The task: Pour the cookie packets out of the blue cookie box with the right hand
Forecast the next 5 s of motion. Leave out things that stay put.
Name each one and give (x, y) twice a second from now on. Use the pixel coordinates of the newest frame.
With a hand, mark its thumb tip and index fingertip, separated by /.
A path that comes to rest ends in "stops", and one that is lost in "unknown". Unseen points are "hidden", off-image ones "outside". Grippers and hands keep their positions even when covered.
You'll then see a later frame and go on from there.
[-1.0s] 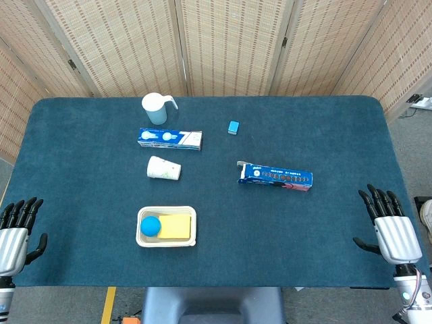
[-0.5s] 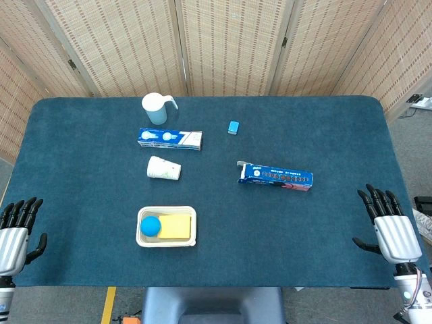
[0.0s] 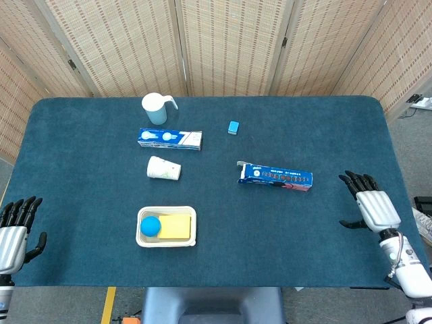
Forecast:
blue cookie box: (275, 177) (275, 177) (275, 177) (276, 177) (278, 175) (290, 173) (317, 164) (341, 159) (340, 158) (295, 168) (272, 175)
right robot hand: (340, 221)/(340, 176) (323, 199)/(321, 165) (312, 194)/(311, 165) (305, 190)/(305, 168) (304, 188)/(305, 169) (316, 183)/(316, 162) (337, 175)/(339, 153) (355, 171)/(359, 149) (352, 173)/(359, 150) (314, 183)/(320, 162) (293, 189)/(297, 164)

